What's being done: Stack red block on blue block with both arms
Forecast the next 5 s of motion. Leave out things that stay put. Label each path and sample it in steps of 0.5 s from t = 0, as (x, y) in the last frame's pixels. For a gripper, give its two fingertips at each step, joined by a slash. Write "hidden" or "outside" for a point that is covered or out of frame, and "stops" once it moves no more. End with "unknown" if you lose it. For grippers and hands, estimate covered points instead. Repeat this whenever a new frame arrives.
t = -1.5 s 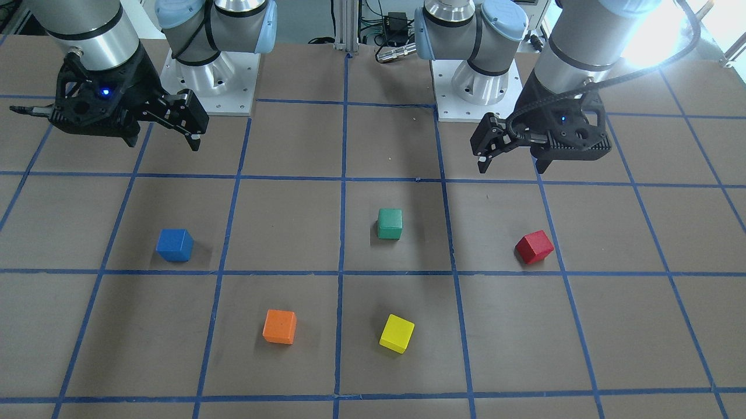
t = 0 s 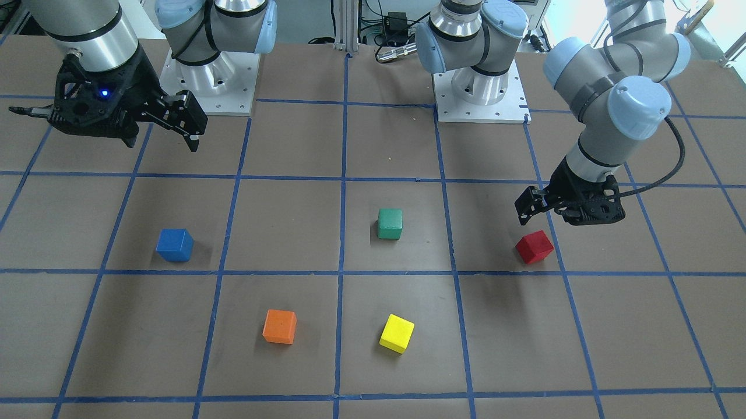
red block: (534, 247) (537, 249) (541, 252) (541, 254) (472, 256) (404, 258) (349, 259) (324, 257) (320, 256) stops
robot's left gripper: (562, 219)/(522, 221) (554, 229)/(516, 232) (552, 236)/(518, 240) (553, 248)/(530, 250) (523, 261)/(497, 261) (425, 258)/(398, 256) (360, 253)/(335, 250) (335, 251)/(310, 247) (335, 247)/(299, 242) (386, 242)/(337, 239) (500, 222)/(444, 222)
robot's right gripper: (193, 147)/(135, 143) (193, 147)/(135, 144) (193, 147)/(135, 144) (193, 147)/(135, 144) (193, 147)/(135, 143) (192, 146)/(134, 143) (192, 146)/(134, 142) (192, 146)/(133, 142) (192, 146)/(134, 142) (209, 150)/(155, 144) (268, 192)/(219, 186)

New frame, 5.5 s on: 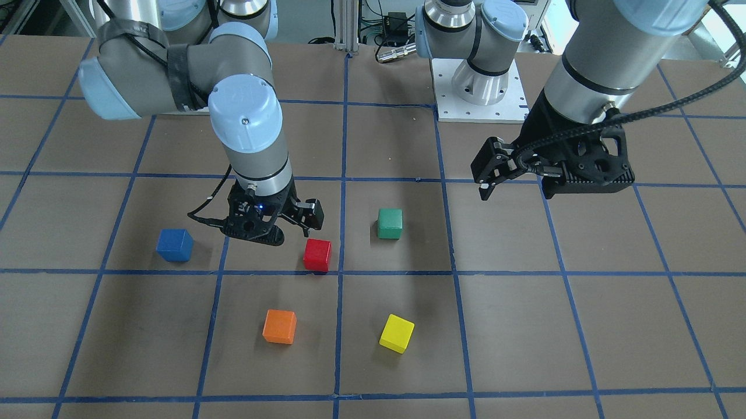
red block: (317, 255) (317, 255) (313, 254) (306, 253) (287, 250) (230, 241) (174, 231) (150, 231) (153, 234) (158, 235) (163, 236)
robot's right gripper: (303, 227)/(258, 219) (327, 252)/(285, 243) (333, 260)/(294, 250) (326, 259)/(300, 252) (294, 250)/(270, 244) (210, 224)/(183, 219) (166, 227)/(138, 224) (161, 235)/(134, 233) (165, 240)/(138, 237) (171, 242)/(145, 239) (173, 243)/(147, 240)

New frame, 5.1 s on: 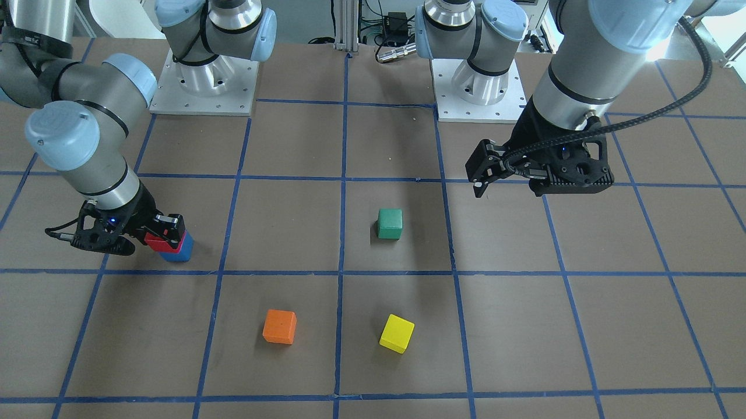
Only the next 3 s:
robot's right gripper: (173, 242)/(147, 240) (174, 240)/(148, 237) (176, 239)/(146, 236) (171, 240)/(130, 235) (155, 210)/(103, 203) (214, 191)/(163, 183) (212, 193)/(158, 183)

